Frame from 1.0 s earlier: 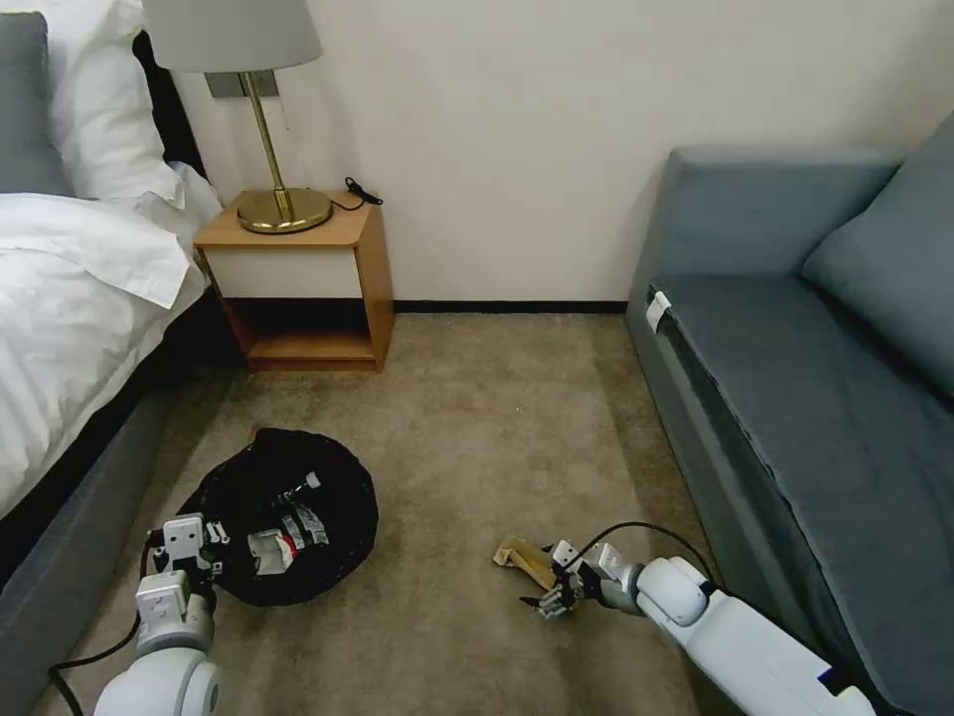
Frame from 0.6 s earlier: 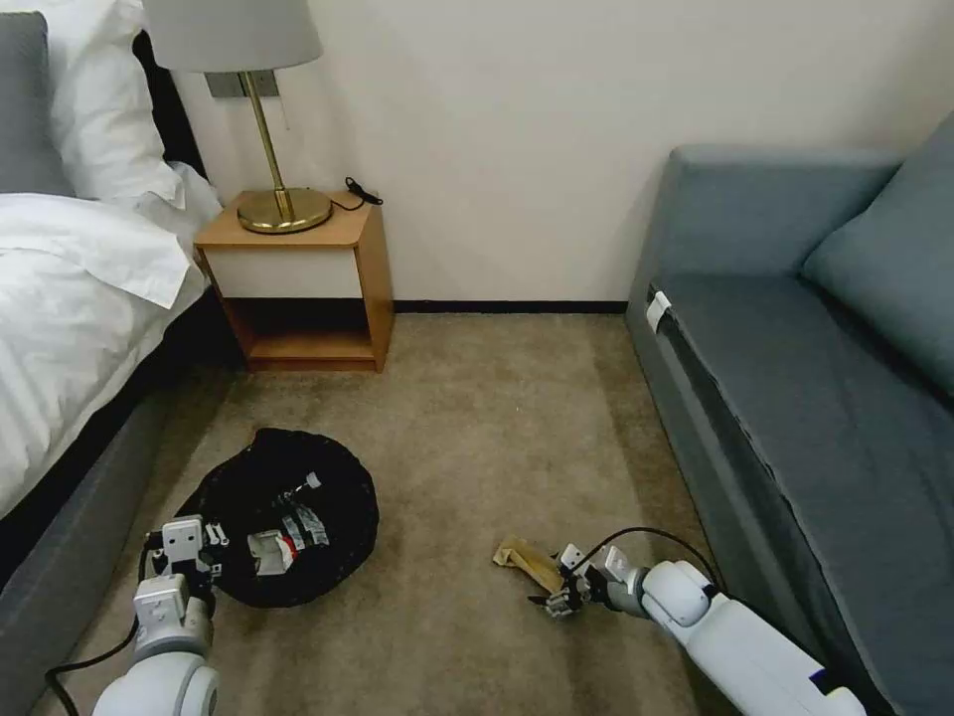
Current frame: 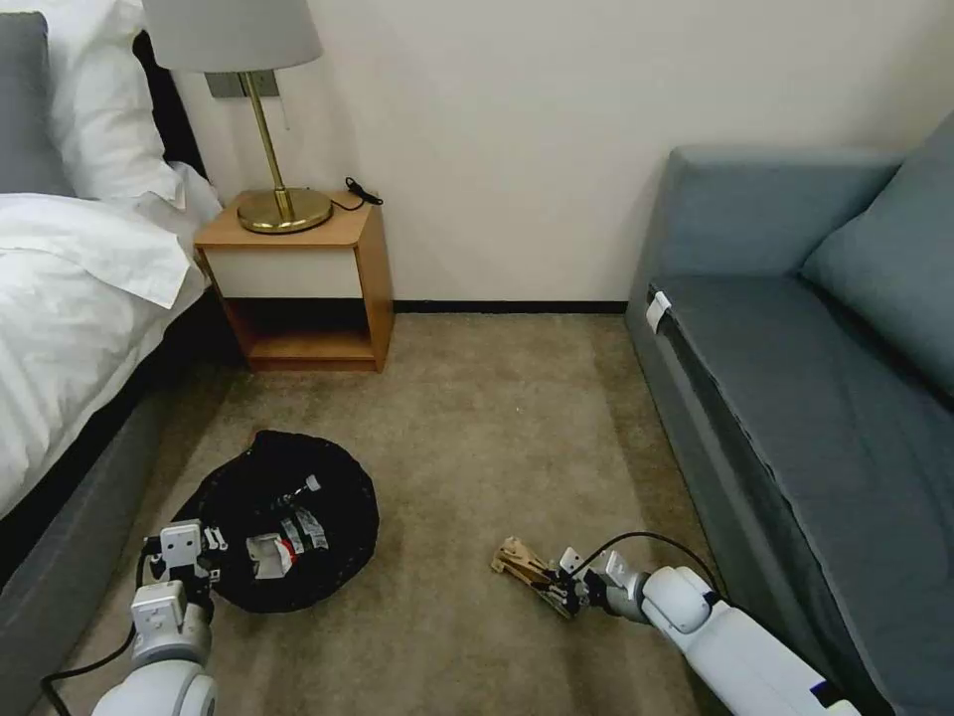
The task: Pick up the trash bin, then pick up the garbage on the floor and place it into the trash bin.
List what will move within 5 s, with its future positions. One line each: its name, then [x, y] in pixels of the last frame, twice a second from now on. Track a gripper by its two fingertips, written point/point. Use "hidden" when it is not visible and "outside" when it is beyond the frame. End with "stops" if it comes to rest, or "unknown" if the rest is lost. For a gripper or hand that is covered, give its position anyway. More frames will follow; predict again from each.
trash bin with black liner: [279, 522] [279, 524] [280, 525] [284, 524] [284, 526] [284, 522] [289, 508] [294, 493] [284, 499] [265, 516] [264, 507]
crumpled brown paper: [531, 573] [523, 567] [446, 431] [329, 444] [306, 514] [330, 520] [336, 502] [341, 485] [313, 497] [270, 526] [279, 512]
robot's left gripper: [207, 506]/[207, 506] [207, 508]/[207, 508] [209, 510]/[210, 510] [216, 507]/[216, 507] [220, 512]/[220, 512] [218, 510]/[219, 510] [217, 511]/[217, 511] [207, 491]/[208, 491] [209, 541]/[209, 541] [207, 551]/[219, 535] [168, 549]/[212, 504]
robot's right gripper: [539, 575]/[535, 584] [533, 566]/[533, 567] [456, 436]/[456, 436] [327, 443]/[326, 444] [320, 526]/[317, 528] [341, 506]/[314, 530] [365, 449]/[319, 481] [498, 340]/[460, 340] [575, 353]/[537, 350] [586, 360]/[546, 359] [594, 369]/[553, 368]

